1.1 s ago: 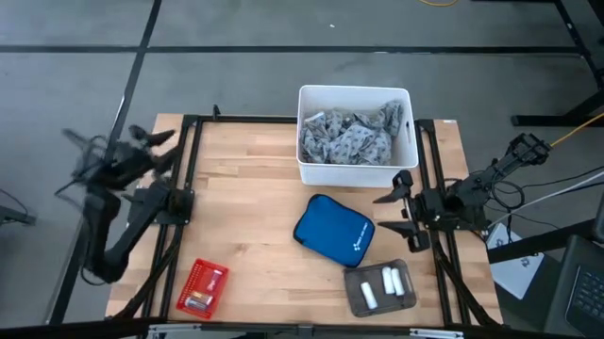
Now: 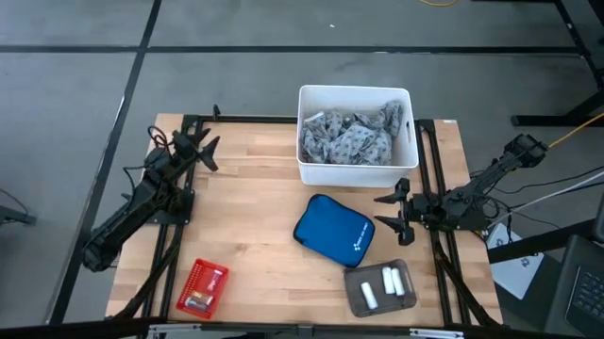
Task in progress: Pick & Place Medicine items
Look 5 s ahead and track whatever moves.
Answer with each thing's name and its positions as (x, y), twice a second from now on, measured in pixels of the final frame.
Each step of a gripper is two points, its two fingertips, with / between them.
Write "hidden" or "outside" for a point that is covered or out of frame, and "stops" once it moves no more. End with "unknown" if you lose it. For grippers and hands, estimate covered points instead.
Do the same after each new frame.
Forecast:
robot's left gripper: (212, 132)/(221, 139) (214, 133)/(222, 141) (218, 136)/(225, 144) (218, 136)/(226, 144) (218, 136)/(226, 144) (225, 144)/(232, 153) (236, 164)/(238, 175) stops
robot's right gripper: (375, 215)/(374, 199) (377, 239)/(371, 223) (401, 248)/(390, 231) (405, 245)/(394, 229) (399, 242)/(389, 226) stops

